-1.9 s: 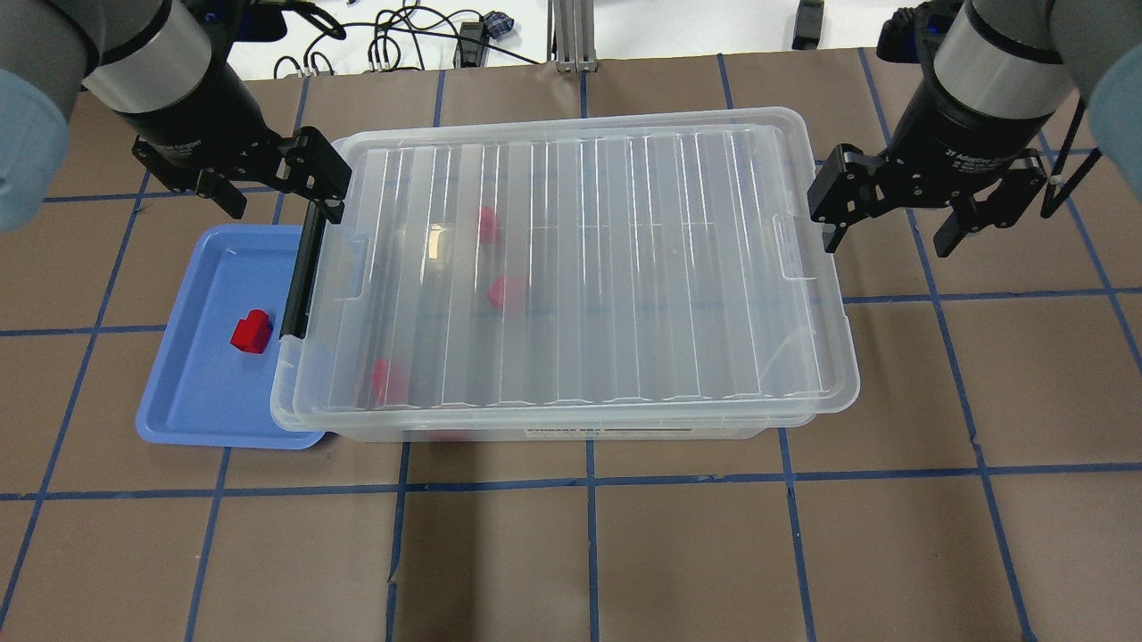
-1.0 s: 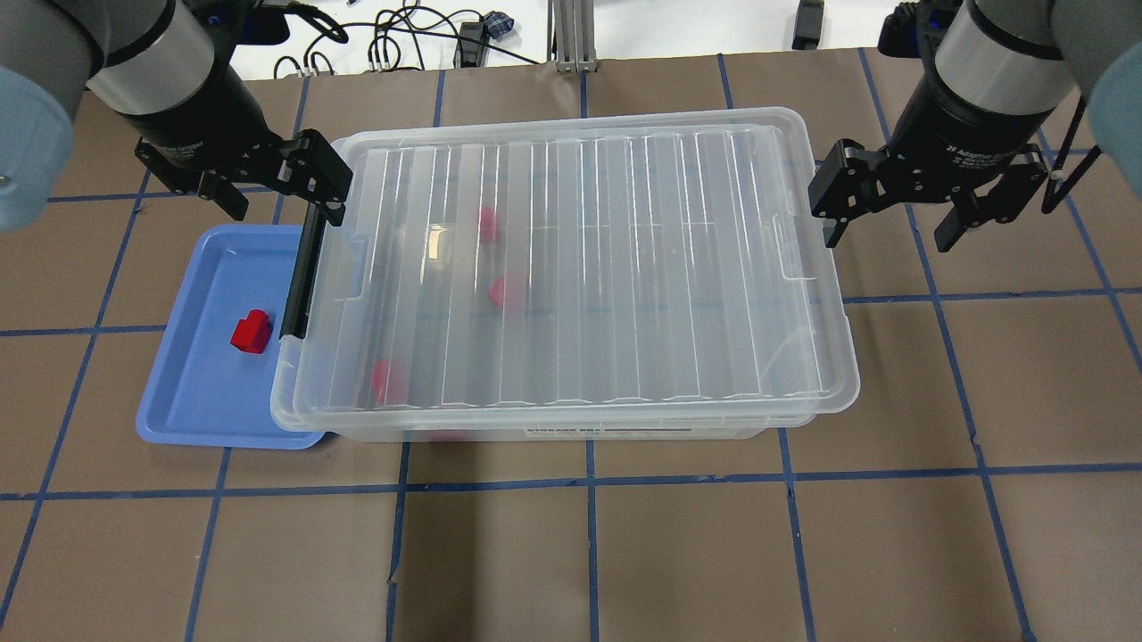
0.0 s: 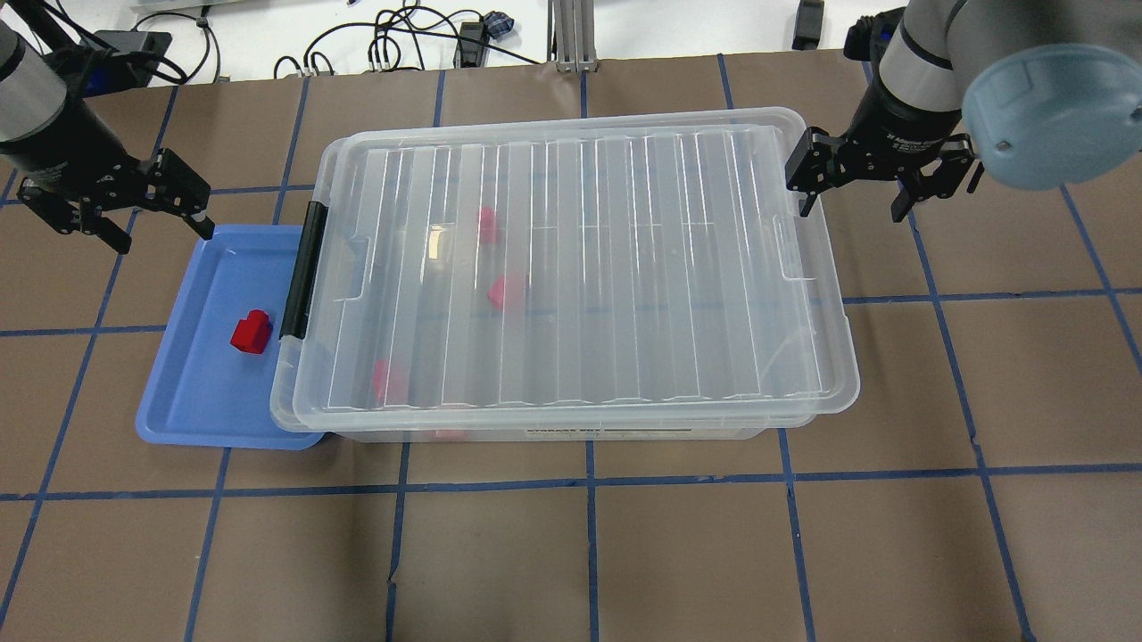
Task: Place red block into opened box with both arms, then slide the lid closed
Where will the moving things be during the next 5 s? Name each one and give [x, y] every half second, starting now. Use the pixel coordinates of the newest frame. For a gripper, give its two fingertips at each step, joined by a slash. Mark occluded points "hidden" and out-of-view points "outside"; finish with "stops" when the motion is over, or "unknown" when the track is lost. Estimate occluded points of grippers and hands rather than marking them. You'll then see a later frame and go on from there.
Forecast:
red block: [252, 332] [252, 332] [252, 332] [252, 332] [252, 332] [252, 332] [240, 309] [216, 247] [316, 234] [380, 280] [398, 313]
clear plastic lid: [575, 269] [575, 269] [582, 269] [594, 268] [628, 267] [655, 266] [692, 264] [718, 262] [726, 264] [736, 264] [739, 262]
robot's left gripper: [136, 244]/[213, 231] [181, 274]/[242, 264] [189, 309]/[247, 303] [212, 330]/[270, 327] [227, 338]/[280, 336] [244, 341]/[276, 341] [240, 322]/[262, 322] [210, 255]/[234, 254] [309, 241]/[336, 238] [374, 289]/[400, 285] [393, 323]/[417, 319]
robot's right gripper: [808, 206]/[893, 212] [802, 223]/[881, 230] [803, 230]/[880, 237] [826, 229]/[904, 238] [861, 228]/[940, 233] [894, 218]/[974, 222] [920, 215]/[1001, 219] [948, 217]/[1030, 218] [957, 221]/[1039, 220] [967, 218]/[1050, 215] [972, 212]/[1057, 208]

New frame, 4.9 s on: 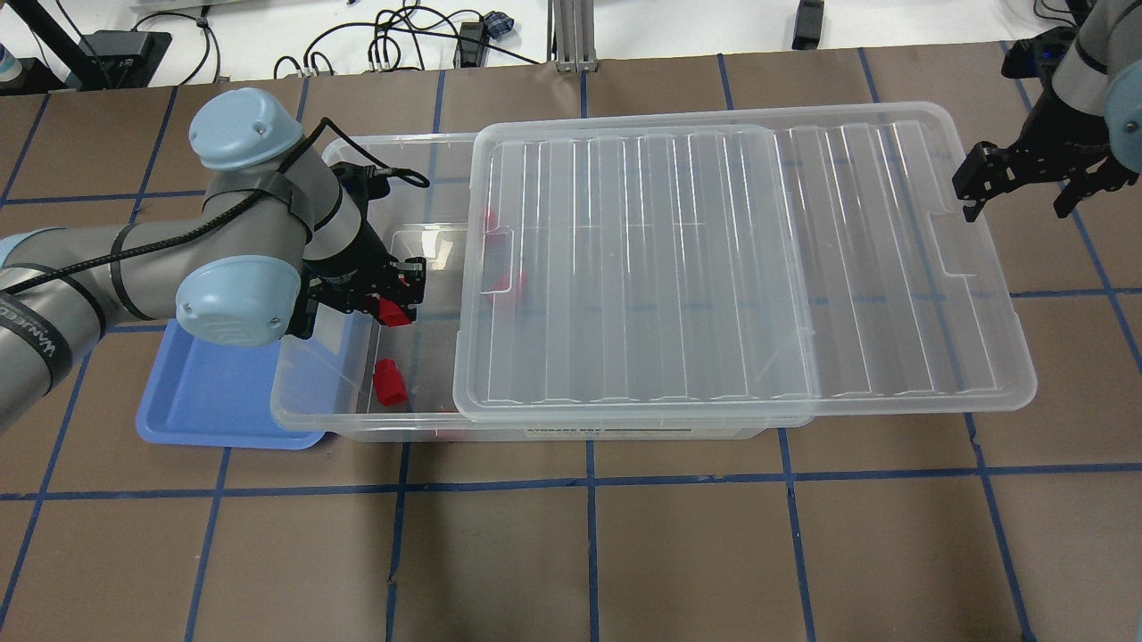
red block: [394, 307] [407, 328] [413, 334] [418, 339] stops
robot's left gripper: [389, 315]/[413, 311] [401, 336]/[425, 332] [406, 345]/[429, 341] [405, 343]/[433, 339] [373, 300]/[437, 289] [327, 236]/[403, 225] [245, 185]/[340, 180] [250, 218]/[341, 222] [253, 228]/[342, 232] [260, 226]/[347, 229] [262, 222]/[348, 224]
robot's right gripper: [972, 214]/[1056, 210] [978, 206]/[1065, 202] [984, 205]/[1078, 206] [985, 179]/[1089, 187] [923, 176]/[1028, 183] [888, 188]/[991, 196] [842, 201]/[944, 209] [820, 214]/[920, 219] [820, 217]/[920, 221] [820, 216]/[920, 221] [818, 207]/[918, 213]

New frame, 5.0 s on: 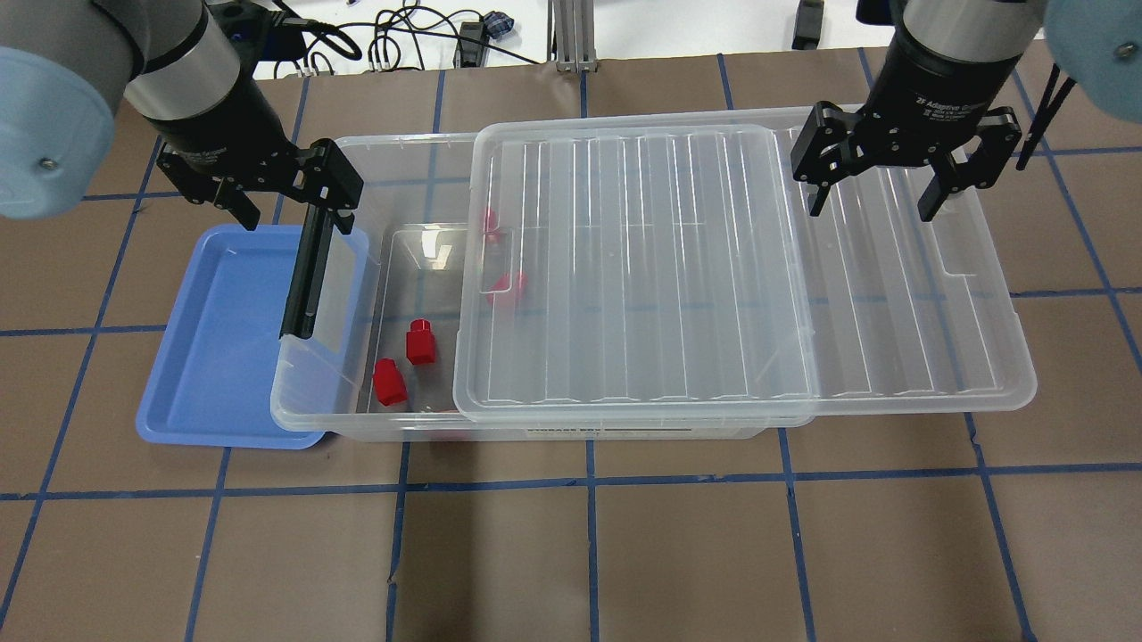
clear plastic lid: [739, 262] [739, 262] [739, 262] [739, 262] [739, 262] [739, 262] [739, 262] [739, 262] [730, 262] [692, 264] [655, 265]
robot's right gripper: [818, 207]/[918, 213] [822, 208]/[923, 213] [822, 207]/[923, 212] [822, 206]/[923, 212] [842, 206]/[942, 208] [985, 195]/[1087, 197] [1057, 212]/outside [1030, 238]/[1115, 236] [1001, 242]/[1083, 241] [977, 243]/[1057, 243] [915, 240]/[994, 242]

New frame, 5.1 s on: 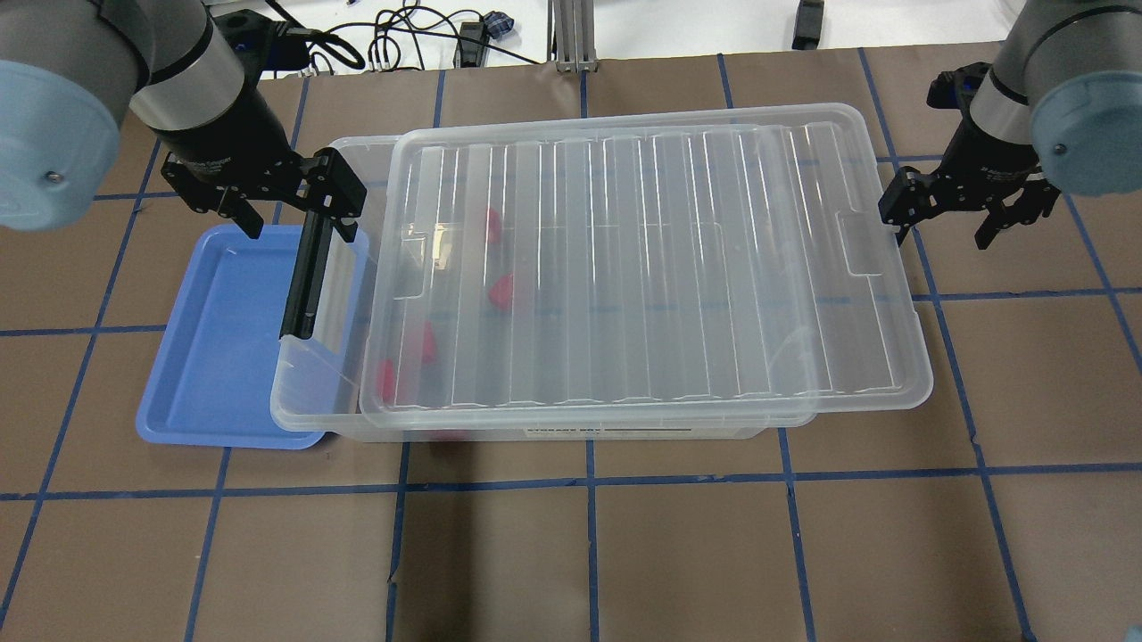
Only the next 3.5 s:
clear plastic lid: [644, 266] [604, 267] [583, 268] [573, 269] stops
robot's right gripper: [899, 240]/[978, 242] [858, 240]/[937, 244] [840, 240]/[918, 245] [831, 243]/[909, 247] [831, 240]/[908, 243] [858, 200]/[945, 203] [839, 203]/[936, 203] [829, 215]/[927, 213]

